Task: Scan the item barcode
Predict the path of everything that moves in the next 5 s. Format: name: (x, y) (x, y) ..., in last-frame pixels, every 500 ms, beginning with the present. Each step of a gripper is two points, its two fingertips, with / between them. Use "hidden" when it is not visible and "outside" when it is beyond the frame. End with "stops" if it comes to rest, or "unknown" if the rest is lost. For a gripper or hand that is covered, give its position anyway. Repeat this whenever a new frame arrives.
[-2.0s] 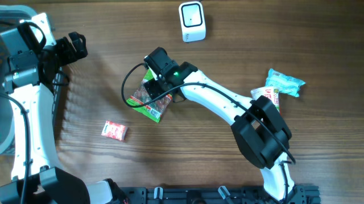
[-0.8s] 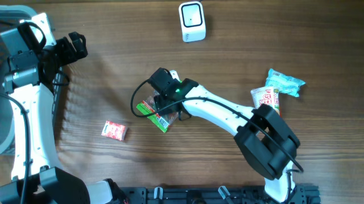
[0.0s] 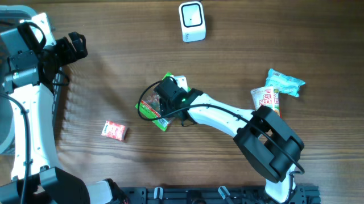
green and clear snack bag: (164, 101) (163, 99) (161, 99) (160, 99) (162, 96) (165, 92) (169, 89) (175, 86) (183, 72) (192, 22) hidden
robot's right gripper: (166, 107)/(187, 104) (163, 102)/(187, 97) (170, 100)/(172, 100) (161, 97)/(184, 88) (163, 93)/(185, 80) (157, 100)/(170, 92) (176, 80)/(176, 80) (176, 83)/(177, 83) (190, 63)/(191, 62) (188, 15)/(188, 14) outside

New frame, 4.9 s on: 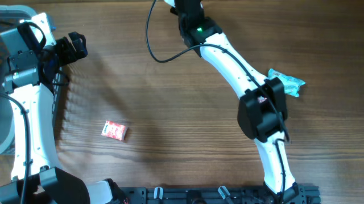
green and clear snack bag: hidden (197, 3) hidden (224, 96) stops
robot's right gripper: outside outside outside (218, 86)/(221, 84) (163, 71)/(187, 62) (107, 134)/(125, 112) (118, 145)/(127, 120) (138, 121)/(154, 102) (111, 122)/(126, 111) (123, 125)/(138, 115) (147, 98)/(165, 86)

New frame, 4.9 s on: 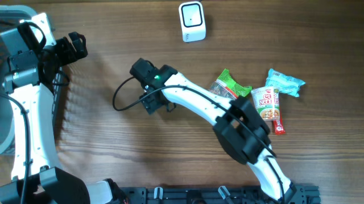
robot's right gripper: (151, 106)/(170, 94) (154, 63)/(155, 63) (160, 95)/(164, 93) (154, 91)/(161, 90) (150, 91)/(158, 91) (148, 93)/(156, 93) (148, 91)/(155, 92) (158, 87)/(159, 87) (147, 92)/(160, 92) (147, 92)/(156, 91) (147, 89)/(156, 89)

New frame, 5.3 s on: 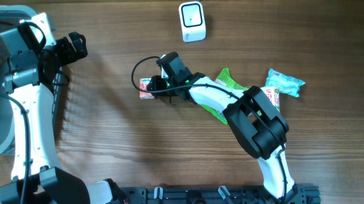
small red tissue pack: (147, 88) (145, 89) (154, 79) (174, 73) (191, 62) (202, 36) hidden hidden hidden (196, 103) (194, 104)
robot's right gripper: (148, 88)/(155, 88) (148, 90)/(155, 90) (160, 83)/(160, 83) (182, 68)/(182, 68) (204, 75)/(204, 75) (204, 17)/(205, 17) (197, 18)/(198, 17) (198, 15)/(198, 15) (205, 47)/(206, 46) (195, 95)/(195, 95) (198, 67)/(224, 63)

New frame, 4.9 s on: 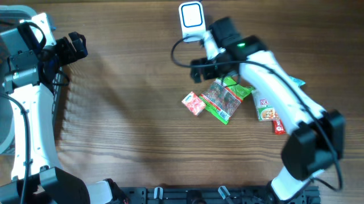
robot's left gripper: (55, 47)/(84, 38) (55, 47)/(84, 38) (55, 47)/(84, 38) (55, 47)/(84, 38) (55, 47)/(84, 38) (55, 47)/(84, 38) (55, 47)/(84, 38) (55, 47)/(84, 38) (55, 47)/(84, 38) (55, 47)/(84, 38) (62, 45)/(102, 46)
robot's right gripper: (191, 77)/(216, 72) (226, 51)/(253, 52) (226, 50)/(253, 52) (226, 50)/(253, 52) (226, 50)/(253, 51) (287, 86)/(330, 77) (278, 114)/(325, 101) (253, 105)/(286, 97) (253, 107)/(284, 102) stops

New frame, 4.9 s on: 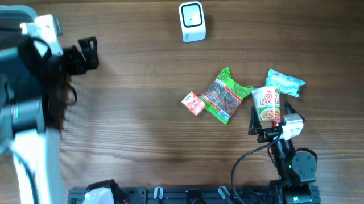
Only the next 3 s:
robot's left gripper: (61, 44)/(95, 40) (88, 106)/(124, 112) (87, 100)/(128, 113) (107, 102)/(137, 109) (104, 106)/(134, 110) stops

